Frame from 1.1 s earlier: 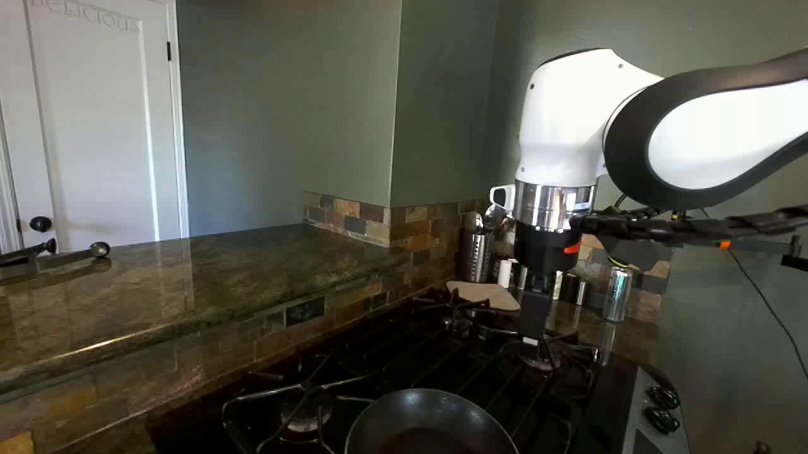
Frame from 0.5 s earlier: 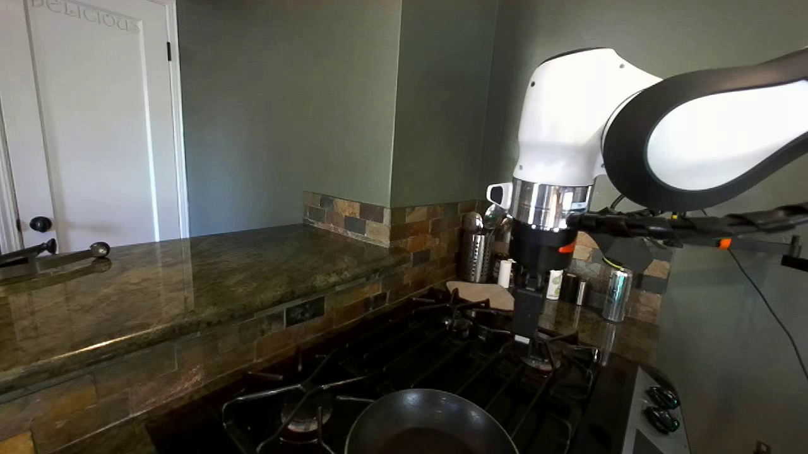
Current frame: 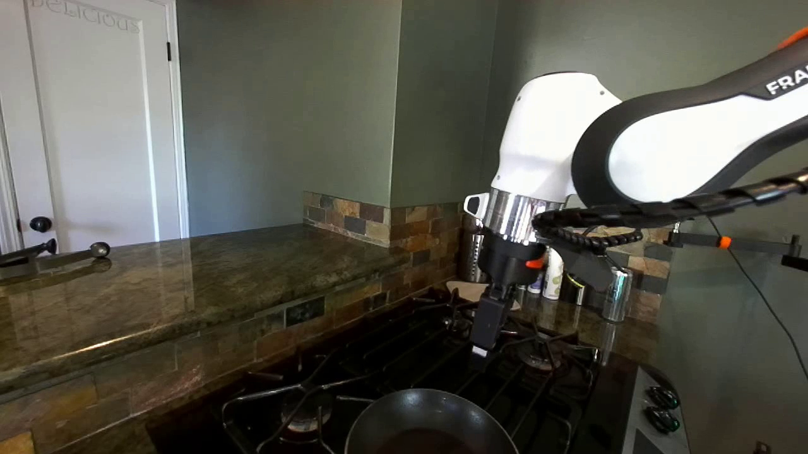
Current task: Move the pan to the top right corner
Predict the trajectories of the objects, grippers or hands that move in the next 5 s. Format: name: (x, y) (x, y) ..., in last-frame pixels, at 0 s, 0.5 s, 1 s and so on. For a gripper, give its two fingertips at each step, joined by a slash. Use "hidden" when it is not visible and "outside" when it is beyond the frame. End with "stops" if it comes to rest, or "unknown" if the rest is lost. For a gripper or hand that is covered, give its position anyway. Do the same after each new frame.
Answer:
black frying pan: (427, 450) (427, 450) (427, 450) (427, 450) (433, 446) (426, 442) (410, 438) (397, 432) (383, 426) (368, 420) (346, 411)
gripper: (491, 336)/(478, 367) (488, 367)/(475, 402) (483, 385)/(468, 421) (474, 400)/(463, 425) (465, 408)/(462, 415) (459, 404)/(456, 410) (452, 403)/(447, 408) (437, 394)/(432, 398) (427, 389)/(422, 393) (424, 385)/(418, 388) (409, 379)/(402, 381)

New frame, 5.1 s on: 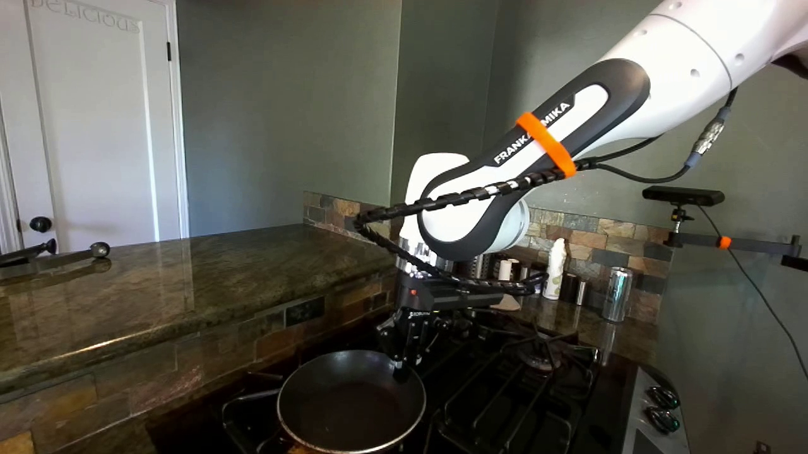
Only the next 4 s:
black frying pan: (343, 410) (327, 398) (319, 386) (315, 379) stops
gripper: (408, 379)/(400, 380) (397, 373)/(389, 374) (391, 368)/(383, 369) (387, 363)/(379, 363) (396, 371)/(370, 371) (400, 353)/(352, 351) (398, 322)/(349, 315) (408, 291)/(357, 286) (412, 276)/(362, 273)

